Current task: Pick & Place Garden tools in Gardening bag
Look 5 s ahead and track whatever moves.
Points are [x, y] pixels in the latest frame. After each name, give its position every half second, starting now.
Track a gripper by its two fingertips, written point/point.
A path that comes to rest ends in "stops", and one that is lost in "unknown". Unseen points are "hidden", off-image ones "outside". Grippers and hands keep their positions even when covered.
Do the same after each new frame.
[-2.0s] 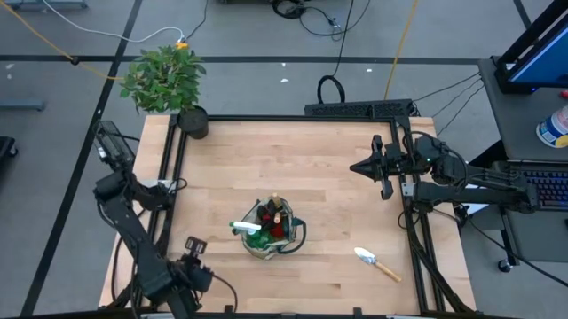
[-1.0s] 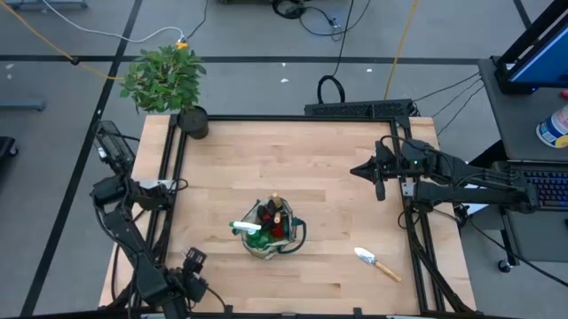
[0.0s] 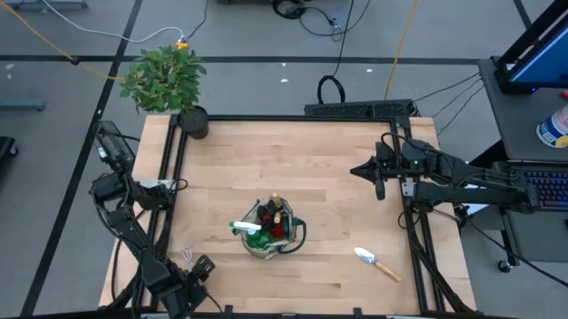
small hand fork with wooden handle: [193, 270] [190, 274] hidden [237, 245] [273, 207] [278, 211] [282, 213] stops
robot's left gripper: [206, 281]/[196, 291] [207, 283]/[204, 286] [211, 271]/[210, 275] [246, 243]/[246, 247] [279, 198]/[281, 202] [284, 204]/[285, 208] [292, 205]/[294, 208] [290, 202]/[292, 206] [292, 205]/[294, 209] [294, 206]/[295, 209] [297, 201]/[299, 204]

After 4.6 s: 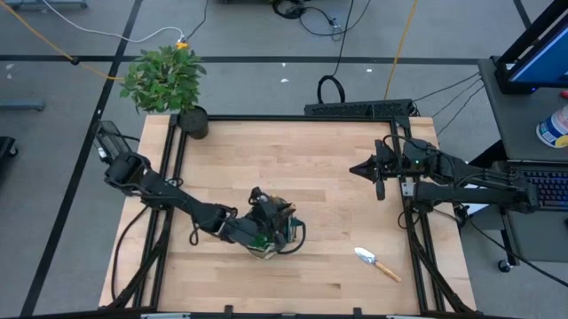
robot's left gripper: [293, 205]/[295, 209] [298, 198]/[299, 202] [298, 196]/[300, 199] [296, 194]/[297, 198] [292, 192]/[297, 203] [281, 179]/[287, 192] [259, 188]/[265, 201] [252, 205]/[256, 218] [247, 219]/[250, 233] [243, 230]/[244, 244] [242, 233]/[242, 246]
robot's right gripper: [350, 170]/[350, 170] [350, 170]/[350, 170] [350, 170]/[350, 170] [350, 169]/[350, 169] [350, 169]/[350, 169] [350, 170]/[350, 170] [357, 205]/[357, 205] [367, 252]/[367, 252] [379, 246]/[379, 246] [381, 256]/[381, 256] [390, 267]/[384, 267]

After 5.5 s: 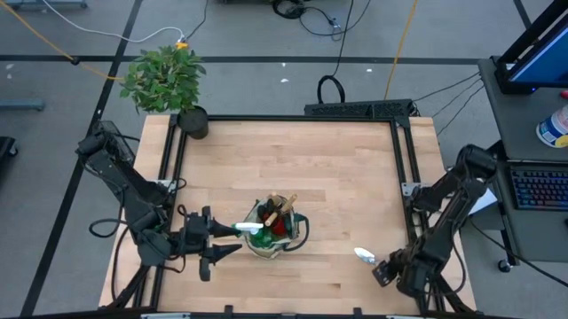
small trowel with wooden handle: [377, 264] [376, 265] [376, 264] [376, 262] [352, 254] [324, 246] [296, 230] [274, 206] stops
robot's left gripper: [242, 233]/[242, 246] [242, 233]/[242, 246] [242, 233]/[242, 246] [242, 231]/[243, 245] [250, 229]/[248, 243] [229, 216]/[225, 228] [222, 223]/[216, 235] stops
robot's right gripper: [390, 267]/[382, 272] [387, 269]/[380, 274] [385, 270]/[380, 274] [380, 272]/[378, 272] [356, 263]/[353, 262] [333, 257]/[331, 254] [294, 236]/[292, 232] [269, 201]/[270, 198] [268, 196]/[269, 193] [272, 199]/[272, 195] [274, 200]/[274, 197]

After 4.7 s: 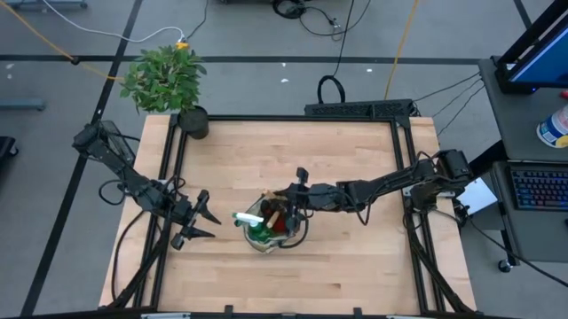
robot's left gripper: [220, 225]/[214, 237] [220, 225]/[214, 237] [220, 225]/[214, 237] [220, 225]/[214, 237] [220, 226]/[214, 238] [223, 209]/[218, 221] [215, 201]/[210, 213] stops
robot's right gripper: [272, 199]/[273, 196] [275, 203]/[276, 196] [273, 207]/[277, 194] [276, 203]/[278, 191] [308, 195]/[308, 194] [340, 190]/[340, 190] [349, 193]/[349, 193] [352, 193]/[352, 193] [359, 188]/[359, 188] stops

